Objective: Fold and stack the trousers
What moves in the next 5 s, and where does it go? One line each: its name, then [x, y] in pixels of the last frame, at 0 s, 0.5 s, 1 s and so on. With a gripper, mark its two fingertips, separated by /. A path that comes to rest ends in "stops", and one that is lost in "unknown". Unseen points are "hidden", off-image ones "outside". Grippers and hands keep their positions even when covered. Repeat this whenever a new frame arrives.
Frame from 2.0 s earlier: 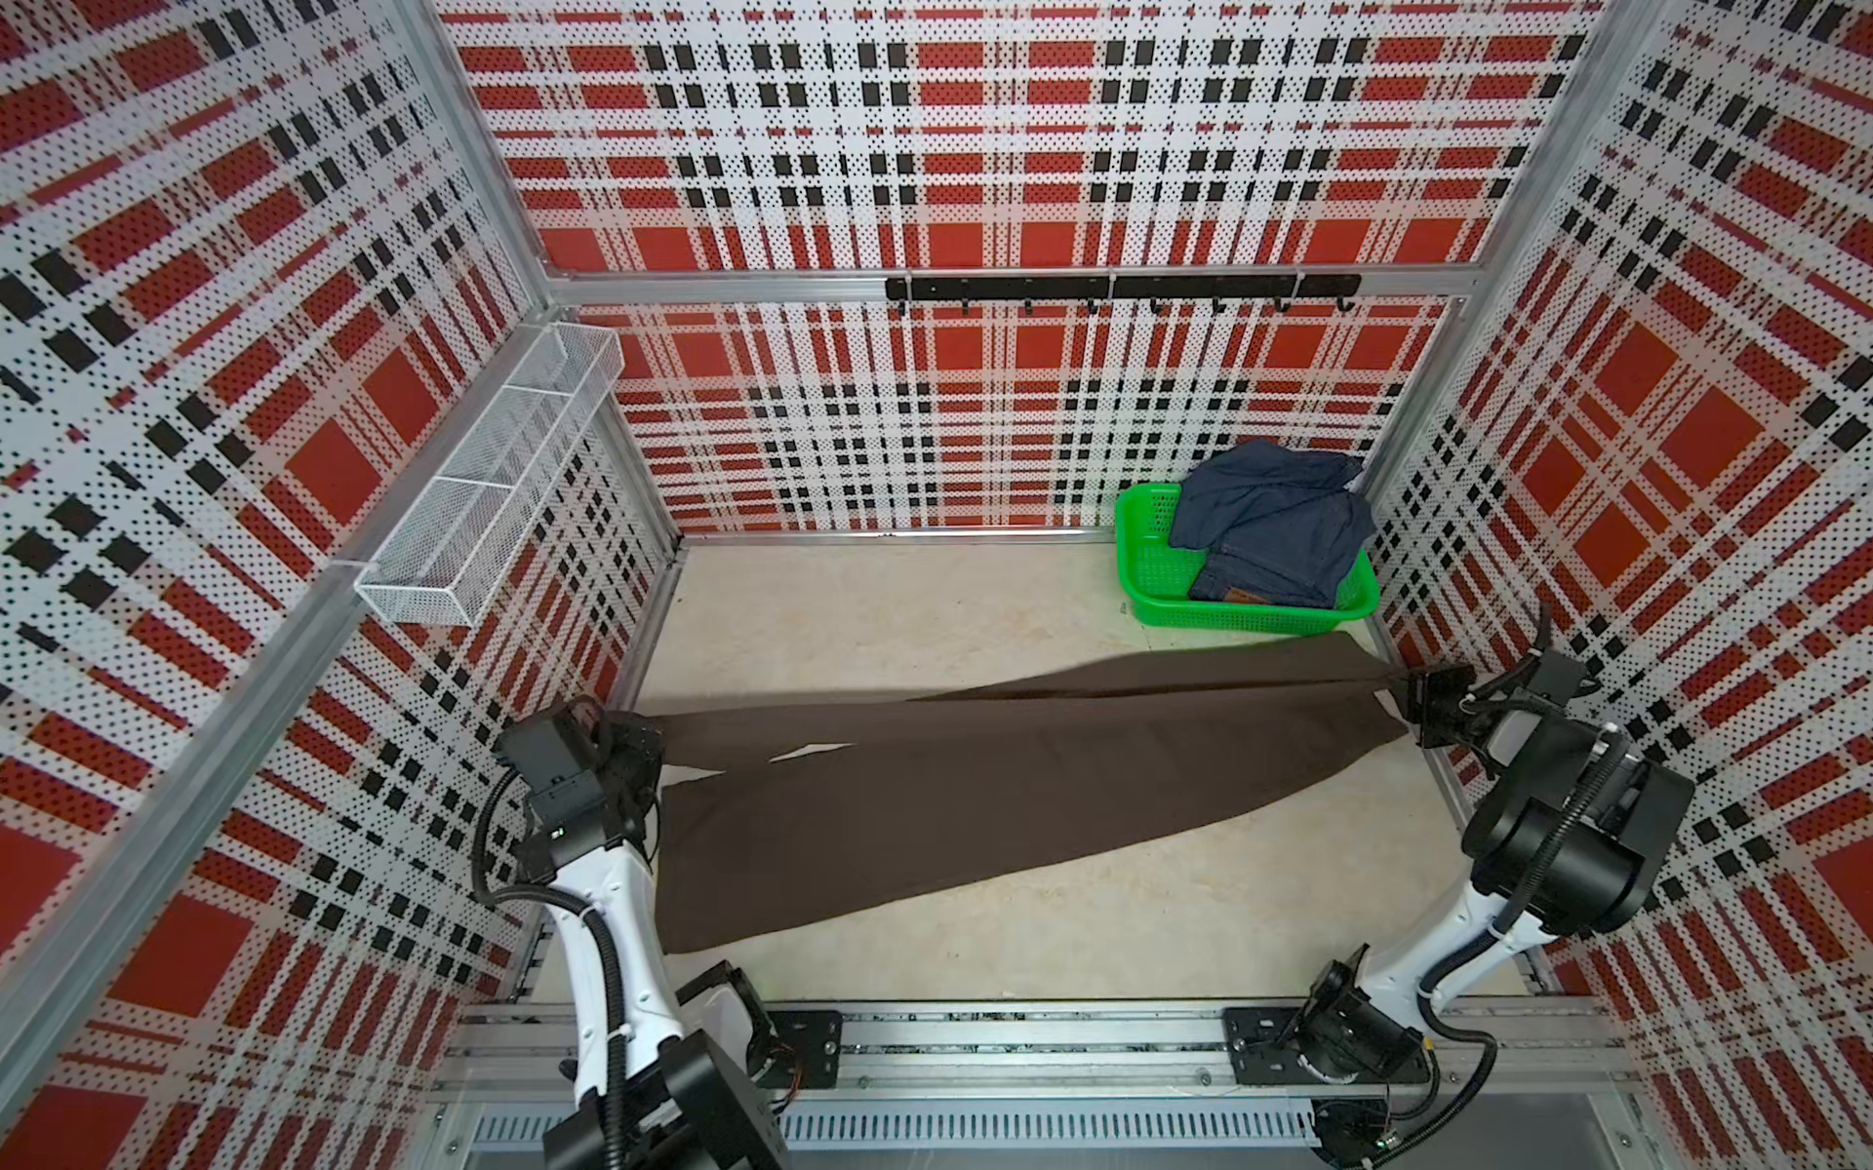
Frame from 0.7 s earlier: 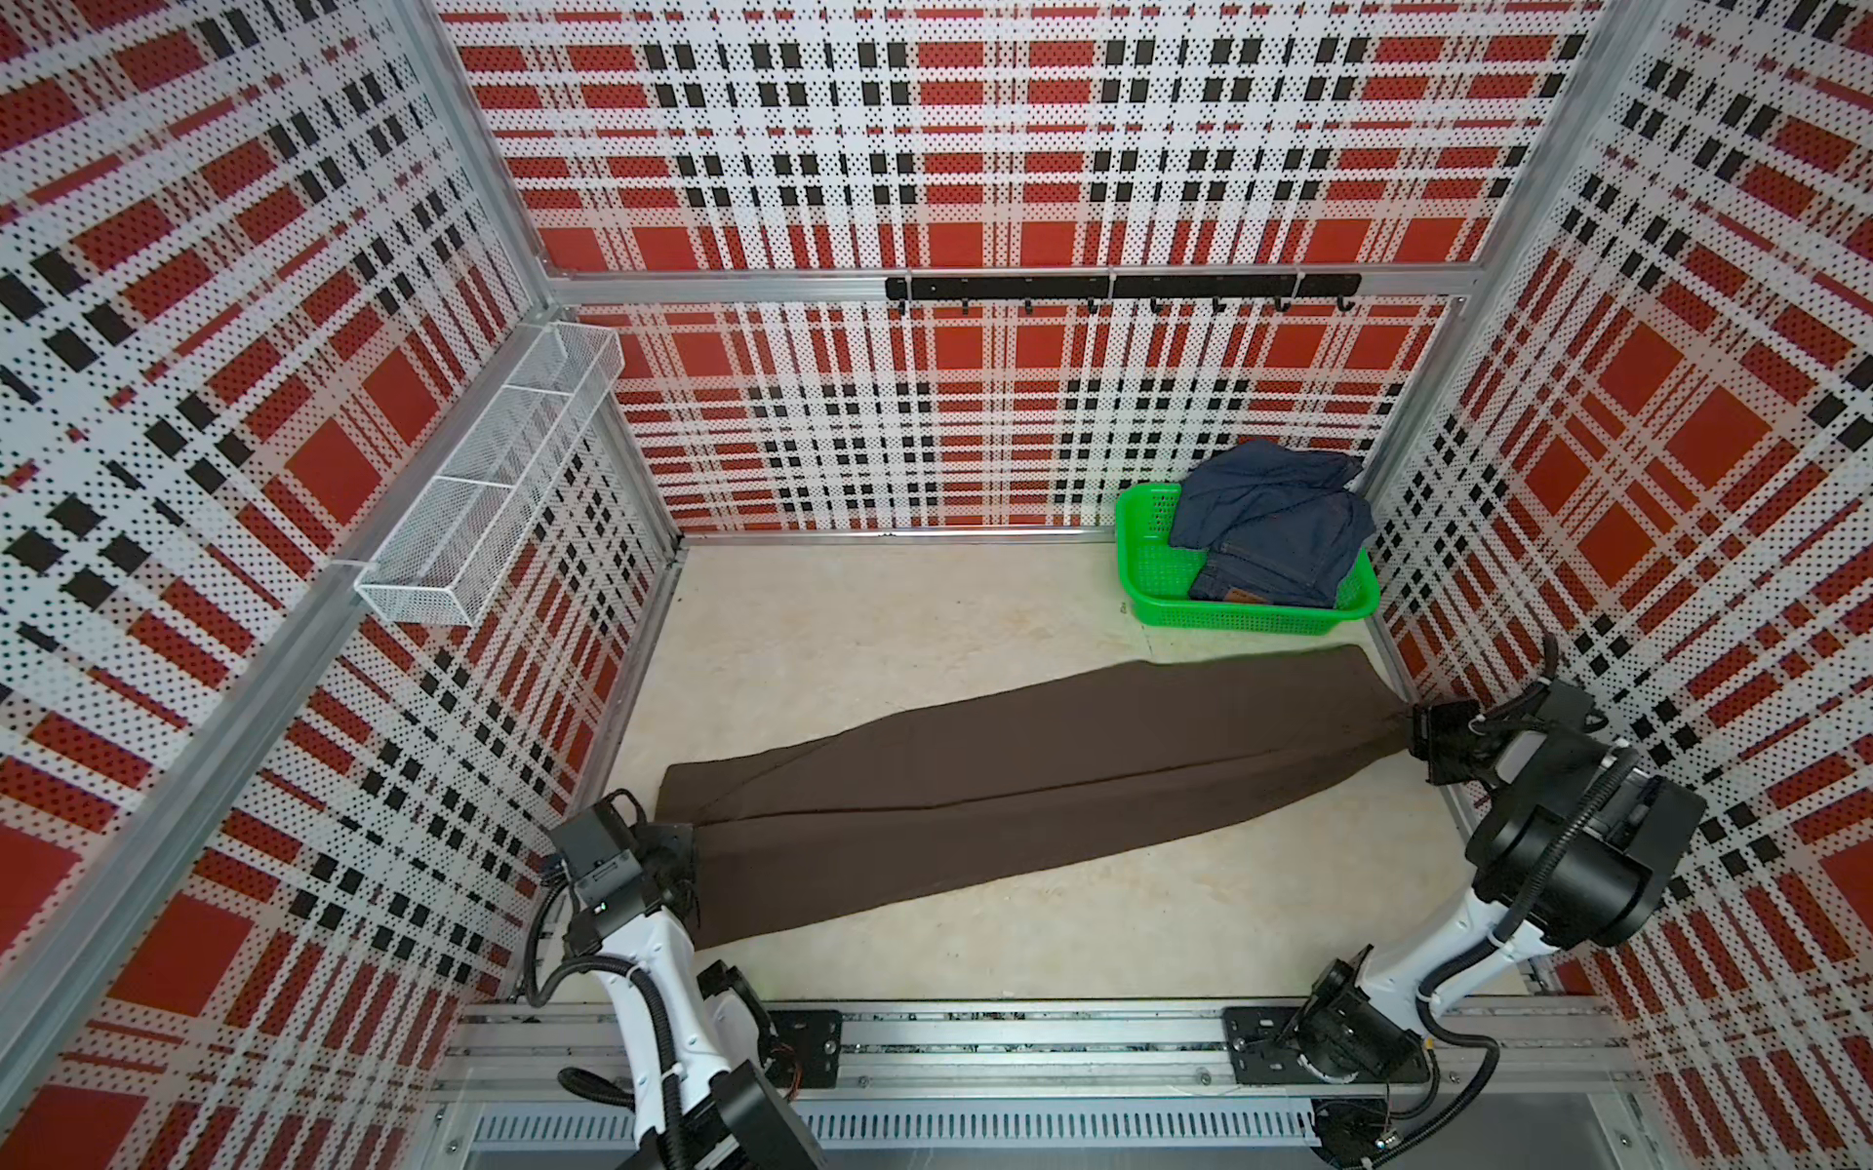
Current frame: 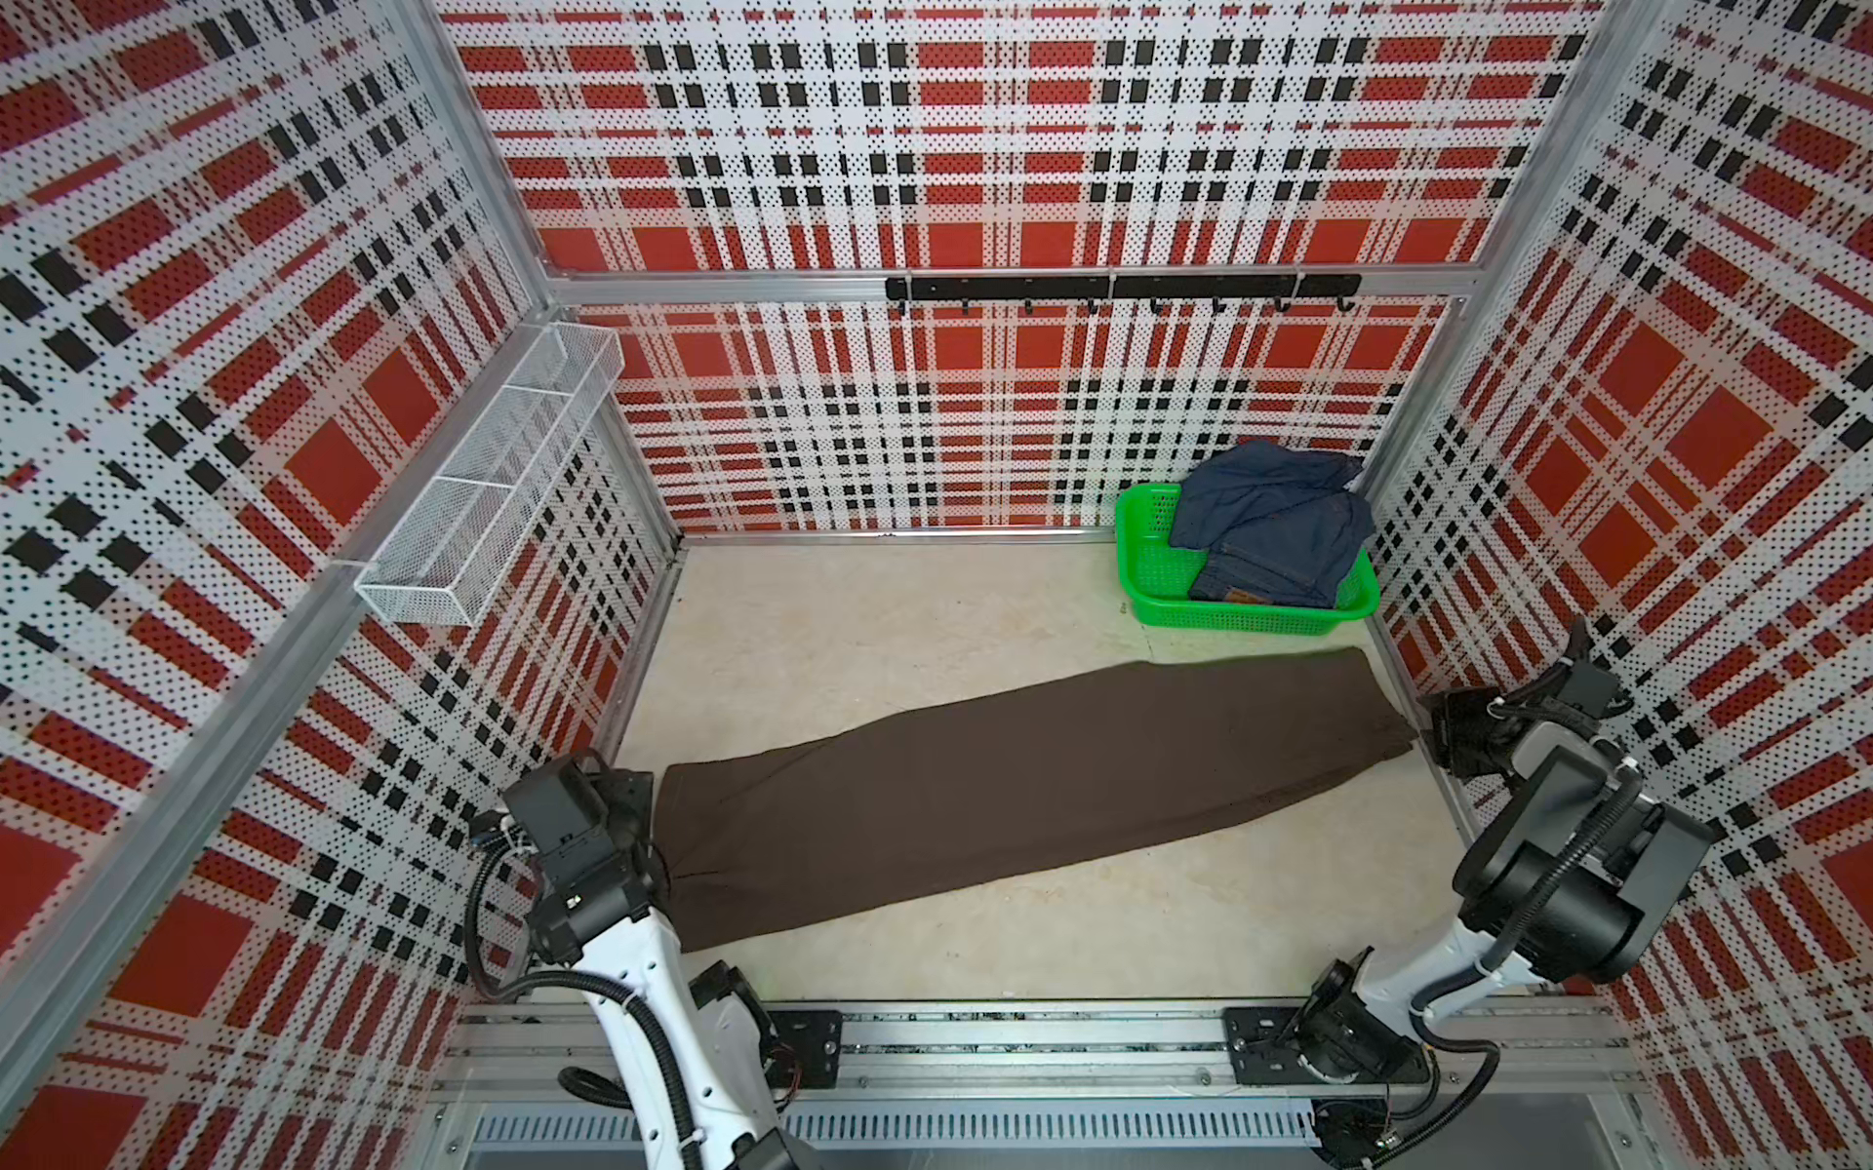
robot's left gripper: [623, 816]/[625, 772] [734, 804]/[742, 775] [729, 813]/[737, 790] [739, 728]/[749, 708] [651, 685]/[676, 641] [666, 806]/[688, 759] [684, 768]/[685, 766] [694, 732]/[695, 730] [697, 727]/[698, 725] [692, 731]/[693, 729] [676, 665]/[676, 663]
robot's right gripper: [1423, 700]/[1426, 730] [1326, 655]/[1335, 674] [1310, 696]/[1320, 715] [1338, 779]/[1351, 803] [1358, 721]/[1377, 750] [1300, 771]/[1319, 798] [1298, 775]/[1316, 800] [1244, 763]/[1263, 790] [1184, 833]/[1202, 866] [1183, 847]/[1193, 868] [1195, 780]/[1196, 781]

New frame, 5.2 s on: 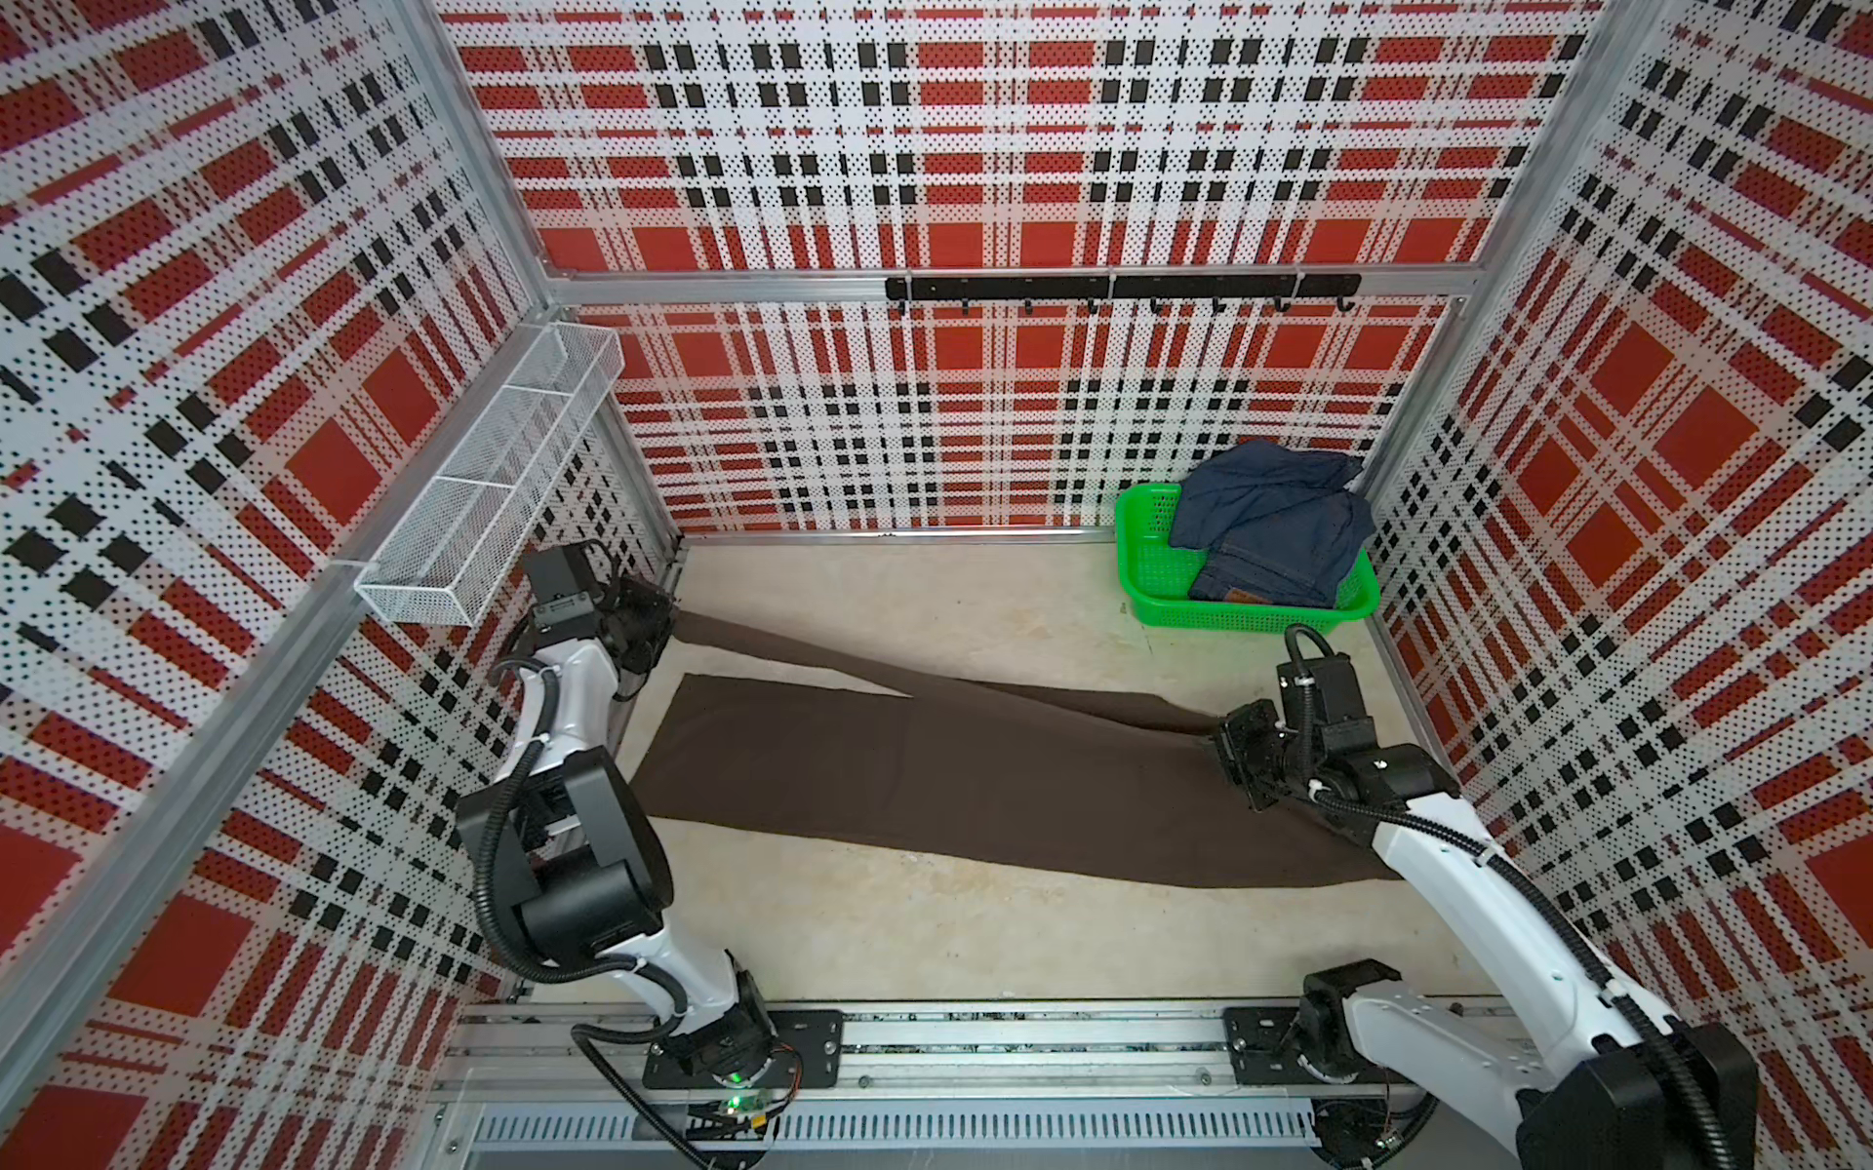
brown trousers: [1010, 772] [1004, 775] [1001, 775] [1001, 778] [1001, 778] [1011, 776] [1031, 772] [1057, 772] [1077, 772] stops
robot's left gripper: [672, 612]/[673, 610] [672, 755]/[673, 753] [656, 730]/[656, 728] [640, 762]/[651, 726] [645, 730]/[663, 685] [677, 730]/[697, 689] [677, 742]/[707, 696] [705, 770]/[745, 726] [712, 789]/[753, 752] [751, 778]/[781, 754] [756, 772]/[762, 767]
robot's right gripper: [1204, 745]/[1205, 746] [1192, 844]/[1193, 845] [1182, 837]/[1183, 838] [1174, 814]/[1197, 849] [1166, 758]/[1217, 817] [1229, 797]/[1246, 815] [1275, 766]/[1290, 787] [1325, 768]/[1342, 792] [1329, 766]/[1349, 791] [1322, 763]/[1341, 788] [1298, 752]/[1318, 777]

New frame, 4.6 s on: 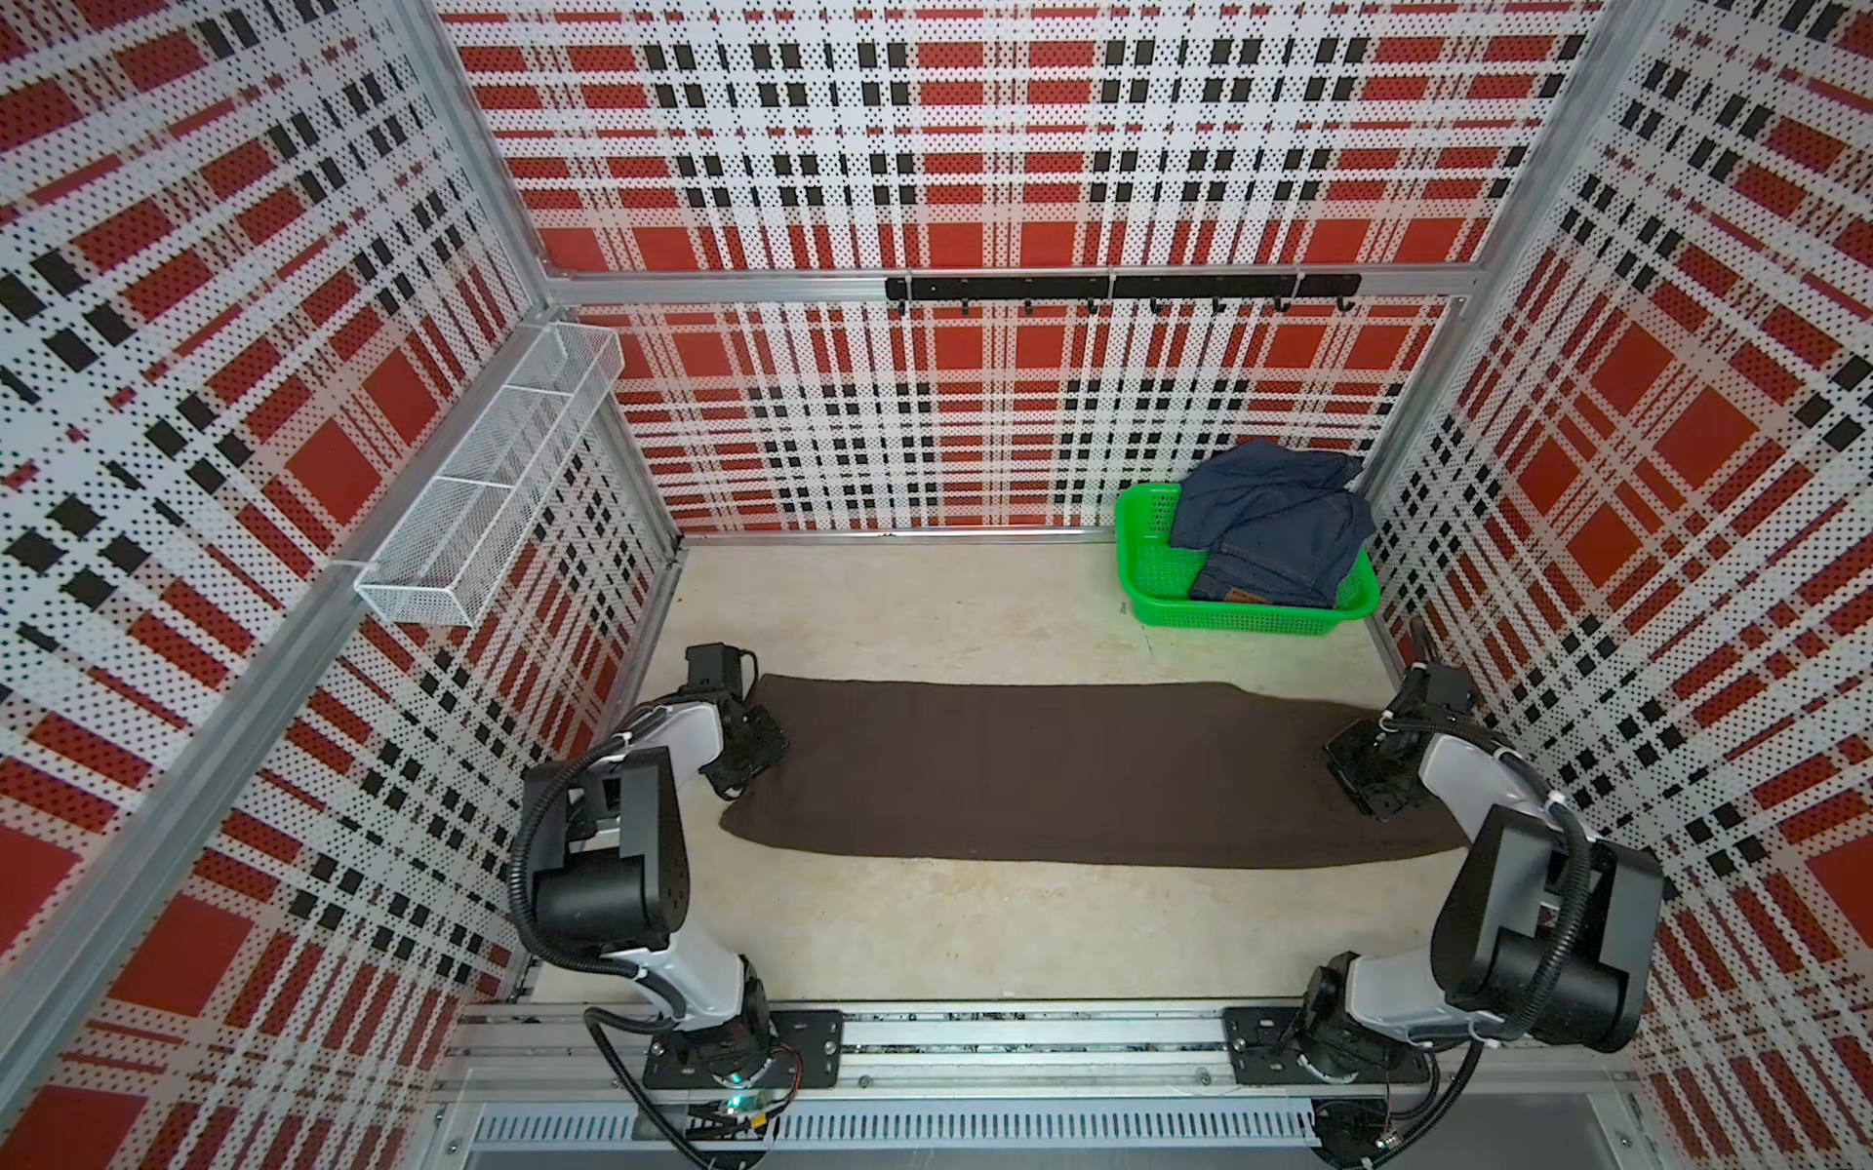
brown trousers: [1080, 772] [1074, 772] [998, 764] [981, 766] [1008, 766] [1031, 768] stops
robot's left gripper: [761, 773]/[780, 758] [739, 764]/[745, 759] [627, 725]/[633, 719] [635, 707]/[642, 702] [794, 695]/[800, 692] [920, 717]/[927, 715] [976, 727]/[983, 725] [986, 737]/[1026, 727] [861, 653]/[909, 625] [734, 714]/[775, 673] [719, 725]/[762, 684]
robot's right gripper: [1320, 762]/[1339, 788] [1290, 746]/[1310, 769] [1249, 730]/[1269, 750] [1228, 744]/[1249, 762] [1219, 743]/[1239, 762] [1213, 741]/[1233, 760] [1212, 745]/[1233, 764] [1212, 740]/[1236, 763] [1091, 690]/[1123, 702] [934, 746]/[964, 752] [988, 773]/[1021, 779]

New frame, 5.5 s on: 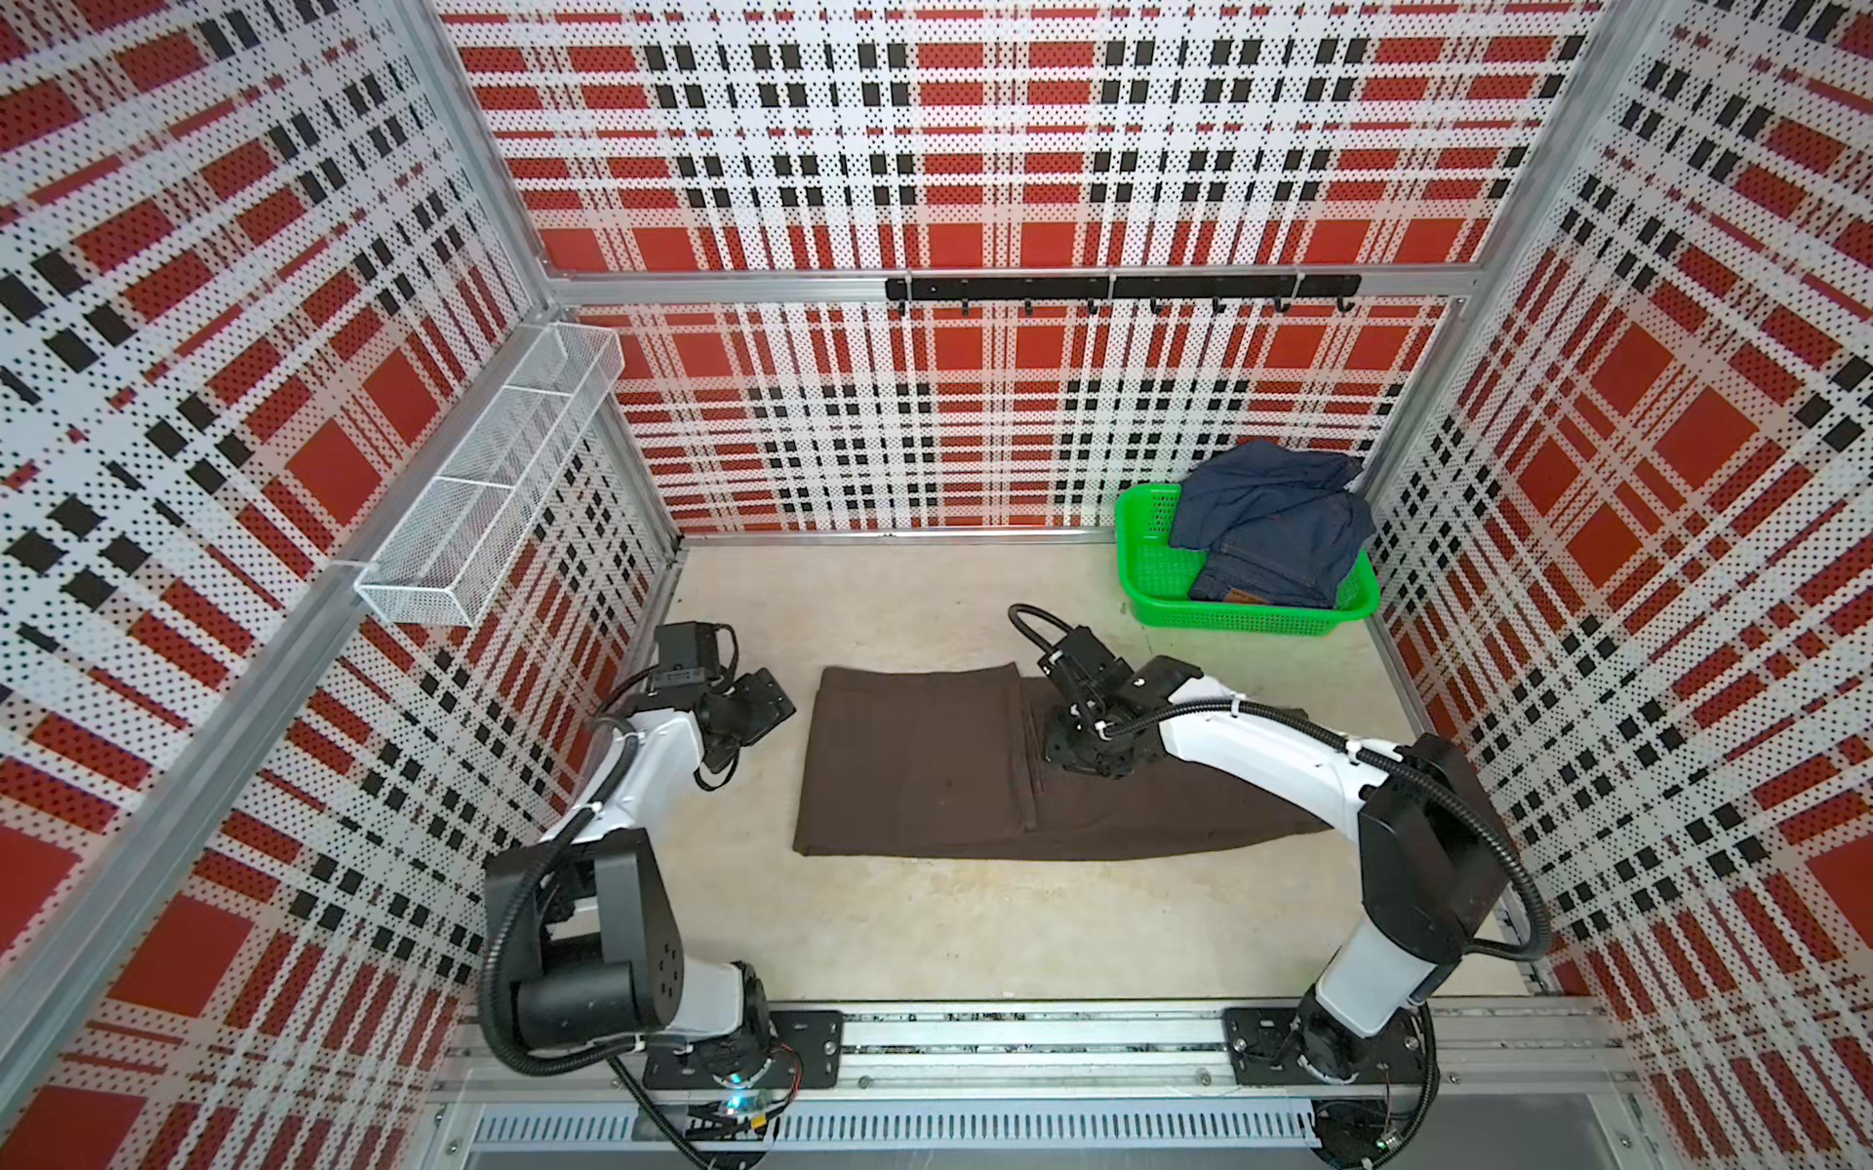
brown trousers: [1045, 766] [1045, 766] [1045, 766] [1035, 765] [970, 754] [913, 743] [958, 748] [994, 756] [1013, 756] [1026, 754] [1033, 749]
robot's left gripper: [744, 738]/[790, 701] [792, 769]/[838, 741] [805, 784]/[847, 760] [833, 777]/[835, 776] [755, 733]/[758, 731] [767, 692]/[770, 691] [895, 706]/[898, 705] [1018, 723]/[1022, 723] [1079, 726]/[1082, 725] [1105, 732]/[1108, 731] [1123, 743]/[1127, 742]
robot's right gripper: [1044, 754]/[1081, 760] [1039, 754]/[1074, 761] [1049, 750]/[1084, 758] [1057, 752]/[1092, 761] [1107, 739]/[1142, 753] [1147, 751]/[1182, 767] [1125, 764]/[1156, 779] [1120, 761]/[1148, 775] stops

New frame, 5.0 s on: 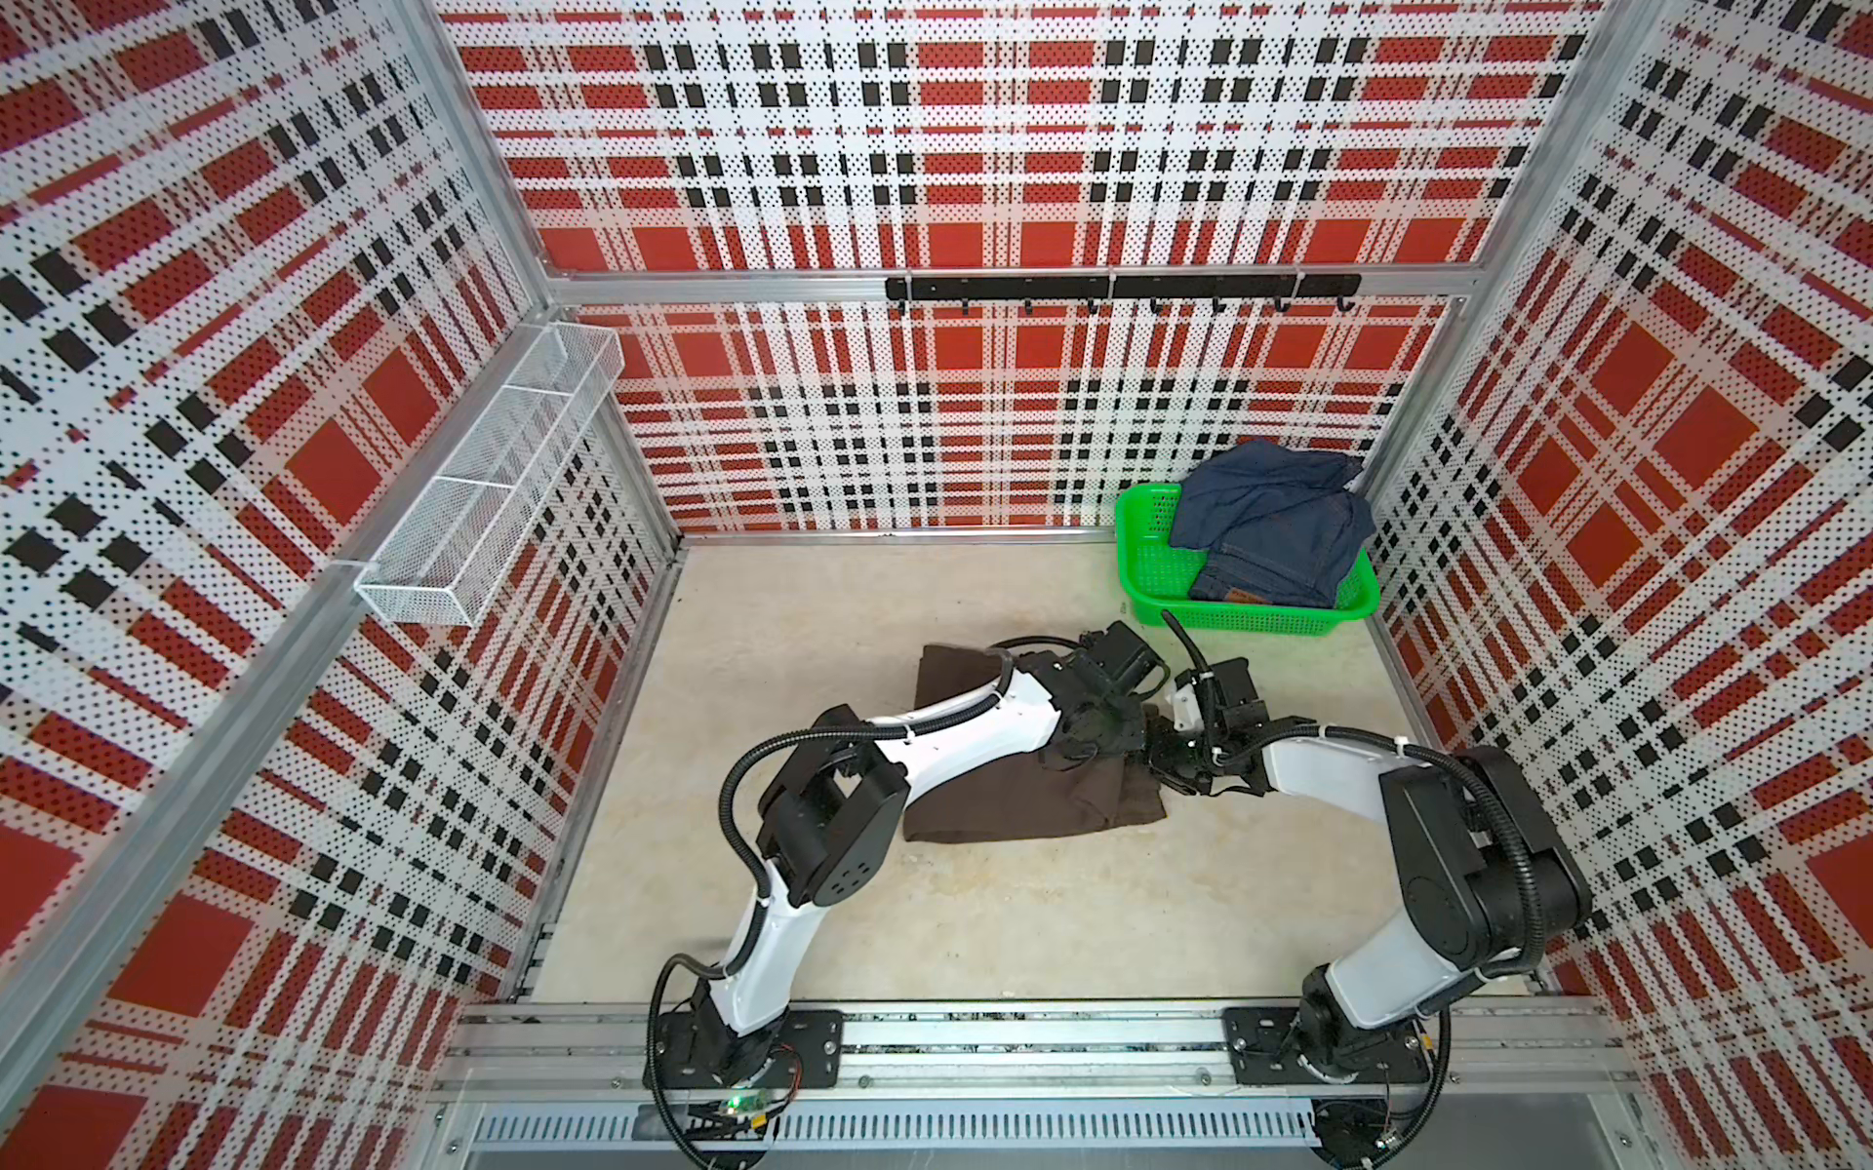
brown trousers: [1033, 749] [1033, 746] [1033, 746] [1033, 746] [1002, 747] [972, 749] [972, 749] [922, 709] [850, 651] [799, 616] [773, 605]
robot's left gripper: [1123, 743]/[1127, 742] [1114, 723]/[1153, 715] [983, 724]/[1018, 709] [934, 765]/[971, 750] [894, 763]/[935, 747] [854, 724]/[900, 707] [942, 782]/[1010, 770] [895, 751]/[957, 734] [812, 690]/[869, 668] [766, 646]/[819, 621] [738, 617]/[795, 593]
robot's right gripper: [1116, 757]/[1140, 771] [1168, 727]/[1203, 745] [1118, 726]/[1148, 737] [1153, 772]/[1185, 785] [1117, 773]/[1147, 781] [1080, 743]/[1113, 749] [1149, 696]/[1188, 706] [1162, 713]/[1202, 724] [1159, 703]/[1198, 714] [1154, 697]/[1192, 708] [1160, 675]/[1198, 685]

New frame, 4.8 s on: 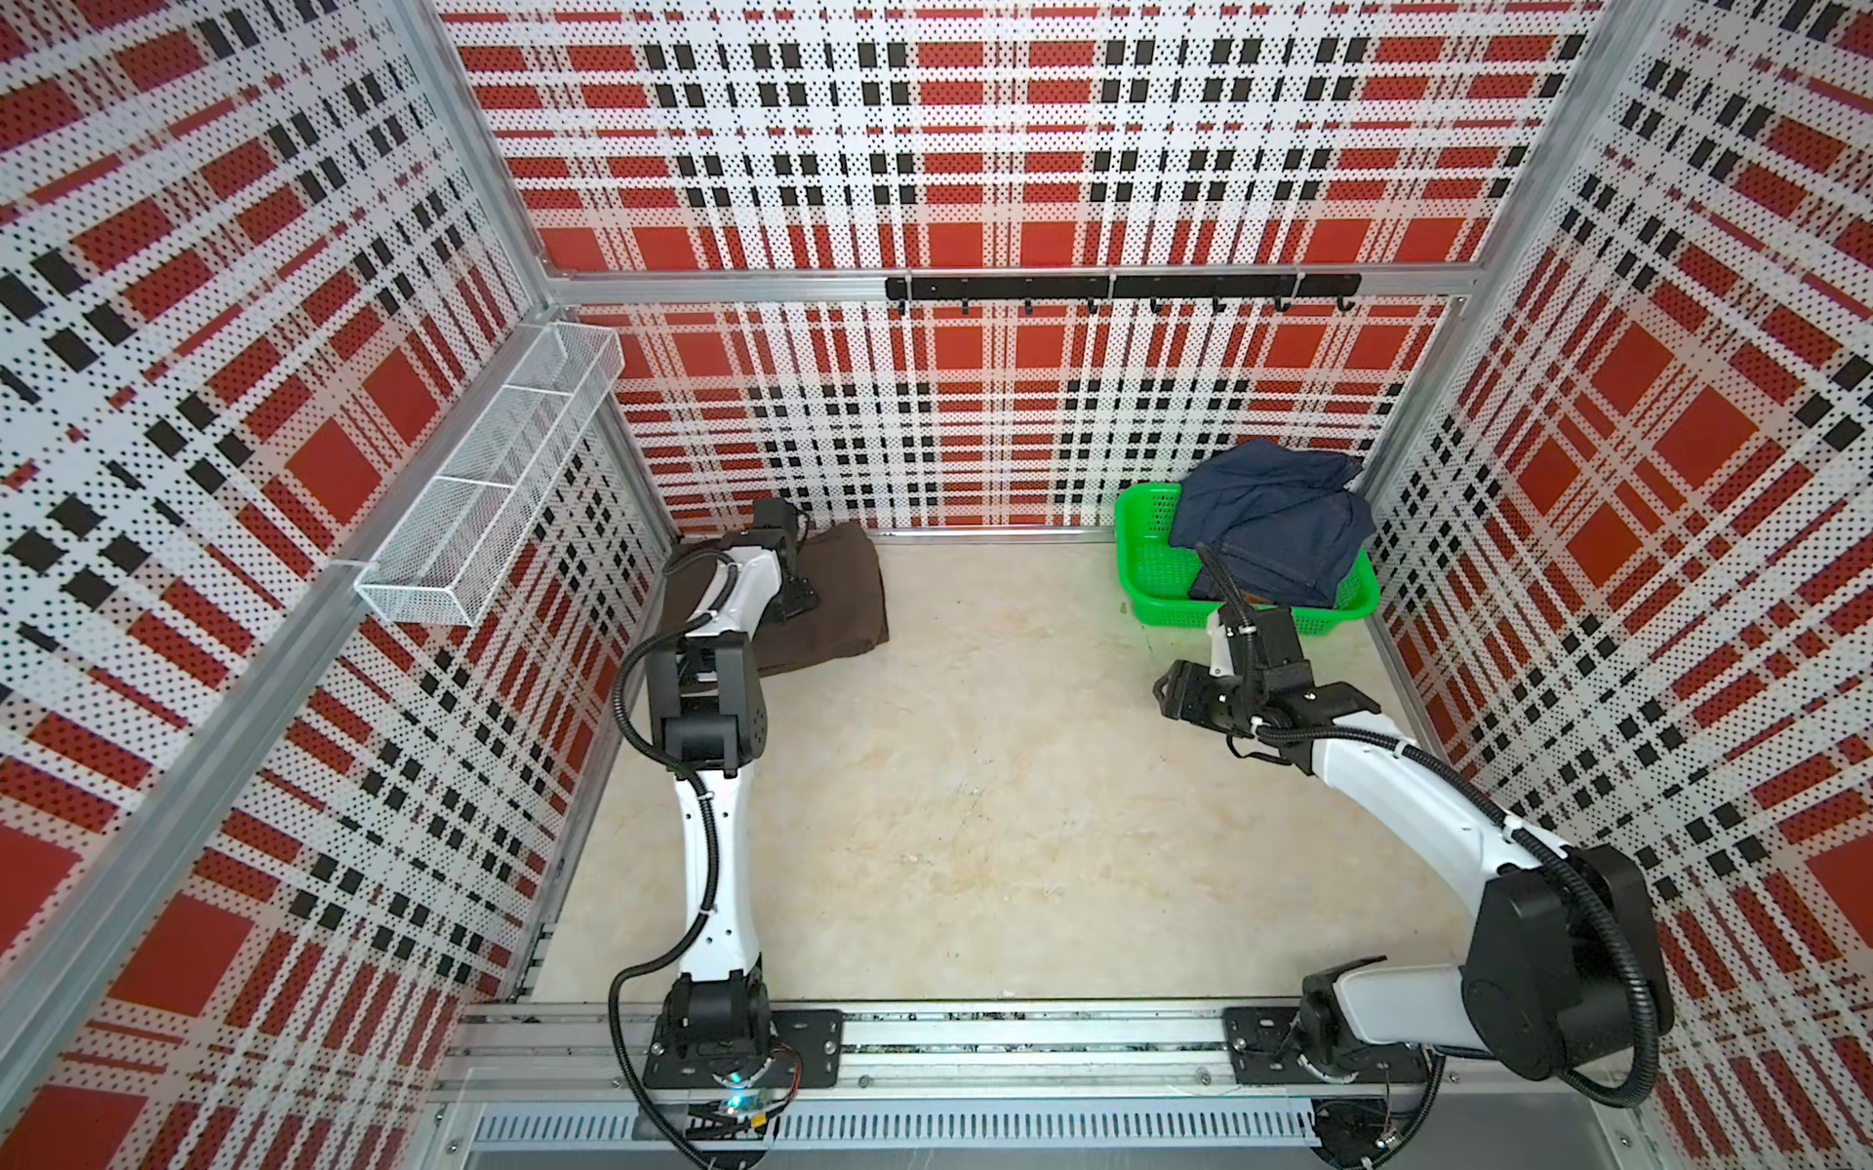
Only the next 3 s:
robot's left gripper: [743, 631]/[797, 607] [714, 535]/[786, 501] [702, 700]/[770, 660] [686, 725]/[753, 682] [673, 732]/[743, 695] [695, 699]/[767, 672] [695, 699]/[767, 673]
robot's right gripper: [1157, 689]/[1194, 700] [1178, 665]/[1245, 667] [1248, 697]/[1328, 706] [1253, 706]/[1327, 719] [1233, 667]/[1305, 673] stops

